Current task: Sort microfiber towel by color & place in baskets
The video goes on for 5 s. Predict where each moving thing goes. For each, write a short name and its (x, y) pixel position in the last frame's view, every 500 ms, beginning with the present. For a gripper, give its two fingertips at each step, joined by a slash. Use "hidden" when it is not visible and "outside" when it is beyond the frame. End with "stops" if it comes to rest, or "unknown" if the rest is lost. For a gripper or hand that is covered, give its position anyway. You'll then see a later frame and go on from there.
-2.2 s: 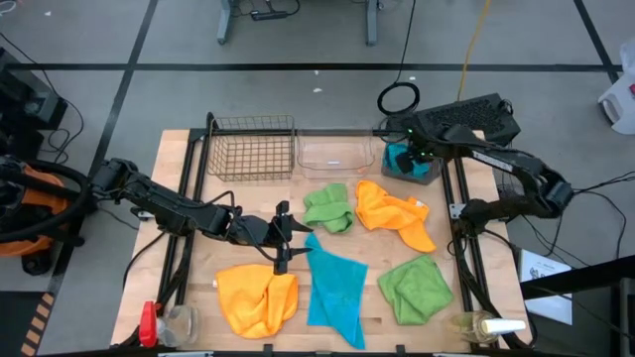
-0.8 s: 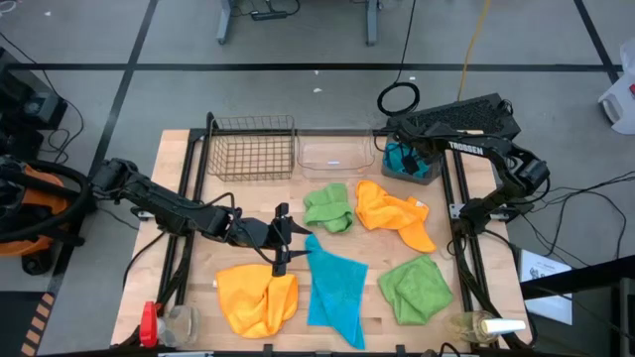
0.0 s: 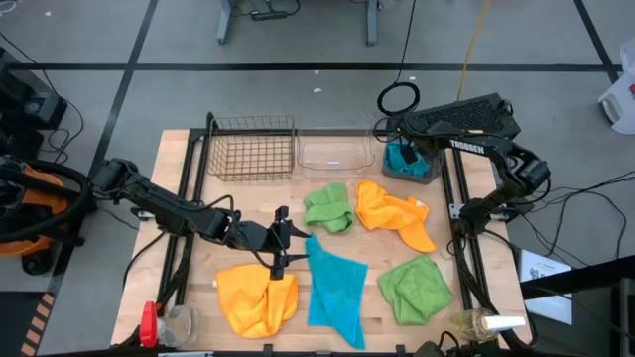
blue microfiber towel: (335, 291) (335, 291) (335, 291) (335, 291) (335, 291) (335, 291) (335, 291) (334, 288) (344, 261) (385, 201) (408, 156)
robot's left gripper: (311, 237)/(310, 255) (311, 237)/(310, 255) (311, 237)/(310, 255) (312, 238)/(311, 257) (312, 251)/(311, 268) (310, 255)/(310, 272) (310, 254)/(310, 271) (310, 253)/(310, 270) (311, 252)/(311, 270) (320, 240)/(320, 258) (321, 218)/(323, 234)
robot's right gripper: (432, 143)/(432, 143) (429, 139)/(429, 139) (426, 147)/(426, 147) (394, 191)/(394, 191) (363, 258)/(363, 258) (341, 298)/(343, 288) (335, 290)/(339, 277) (338, 286)/(338, 285) (353, 262)/(353, 262) (394, 194)/(394, 194) (428, 147)/(428, 147)

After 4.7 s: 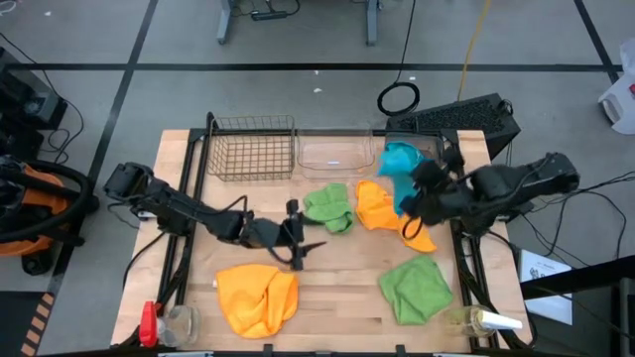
blue microfiber towel: (401, 178) (408, 154) (408, 153) (409, 155) (408, 157) (408, 157) (408, 155) stops
robot's right gripper: (410, 171)/(410, 171) (428, 140)/(429, 140) (424, 132)/(424, 132) (418, 133)/(418, 133) (413, 146)/(413, 146) (409, 154)/(410, 152) (414, 149)/(420, 144) (415, 175)/(420, 168) (419, 183)/(421, 171) (419, 175)/(420, 173) (418, 177)/(418, 176)

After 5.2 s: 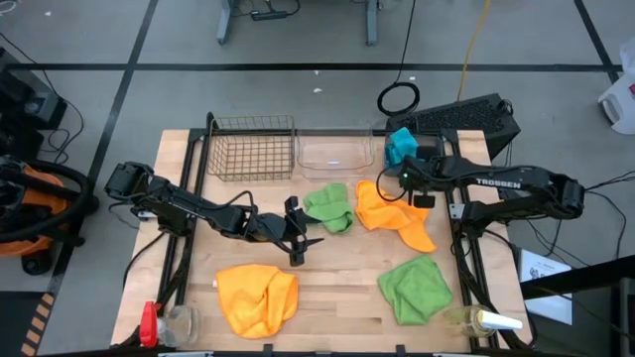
robot's right gripper: (418, 178)/(418, 172) (418, 177)/(419, 174) (418, 177)/(418, 177) (417, 182)/(417, 172) (416, 179)/(416, 179) (414, 166)/(414, 166) (419, 152)/(419, 152) (417, 163)/(417, 163) (413, 169)/(414, 167) (410, 160)/(416, 155) (401, 153)/(402, 153)

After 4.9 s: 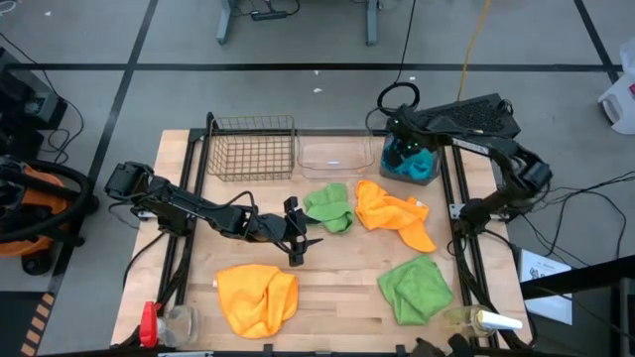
robot's left gripper: (321, 223)/(322, 240) (320, 226)/(322, 243) (320, 226)/(322, 243) (320, 226)/(322, 243) (320, 226)/(322, 243) (320, 225)/(322, 242) (314, 226)/(317, 242) (290, 244)/(294, 259) (278, 268)/(278, 285) (273, 276)/(270, 285) (274, 270)/(272, 279)
robot's right gripper: (402, 150)/(403, 150) (393, 157)/(393, 157) (410, 152)/(410, 152) (413, 165)/(413, 165) (417, 161)/(417, 161) (409, 157)/(409, 157) (378, 183)/(378, 183) (358, 231)/(358, 231) (346, 249)/(346, 249) stops

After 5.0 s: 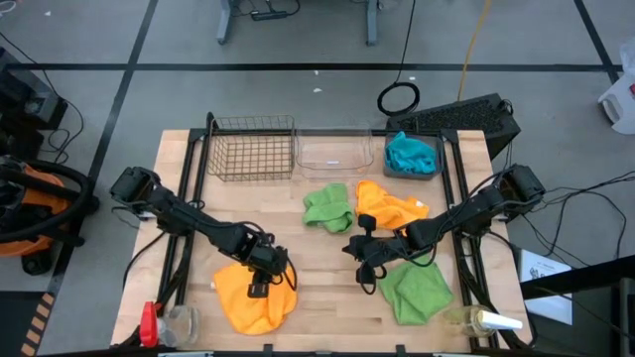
orange microfiber towel: (255, 297) (255, 297) (257, 293) (263, 288) (306, 243) (335, 169) (339, 144) (343, 128) (341, 135) (334, 140) (333, 146)
robot's left gripper: (274, 270)/(272, 279) (285, 257)/(281, 277) (282, 270)/(279, 280) (285, 268)/(285, 269) (303, 227)/(303, 227) (327, 151)/(327, 151) (331, 127)/(331, 128) (333, 111)/(333, 112) (337, 115)/(337, 116) (335, 124)/(335, 124) (334, 132)/(335, 133)
robot's right gripper: (343, 250)/(343, 250) (341, 250)/(341, 250) (345, 250)/(345, 250) (345, 249)/(345, 249) (351, 248)/(351, 248) (360, 245)/(360, 245) (360, 221)/(360, 221) (354, 223)/(354, 223) (355, 224)/(355, 224) stops

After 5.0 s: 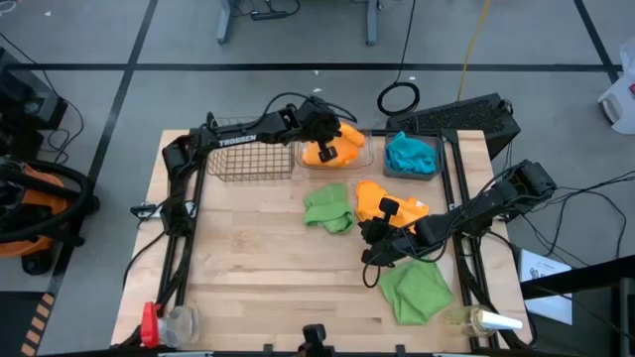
robot's left gripper: (334, 132)/(335, 133) (334, 144)/(334, 145) (334, 153)/(335, 155) (329, 149)/(331, 158) (334, 153)/(334, 154) (333, 159)/(333, 160) (330, 154)/(330, 155) (336, 183)/(336, 184) (335, 219)/(335, 221) (337, 224)/(337, 225) (333, 234)/(333, 235)
robot's right gripper: (359, 223)/(359, 223) (360, 223)/(360, 223) (360, 223)/(360, 223) (364, 222)/(364, 222) (364, 222)/(364, 222) (367, 223)/(367, 223) (378, 212)/(378, 212) (383, 215)/(385, 205) (387, 225)/(389, 207) (387, 220)/(391, 203) (384, 220)/(385, 217)

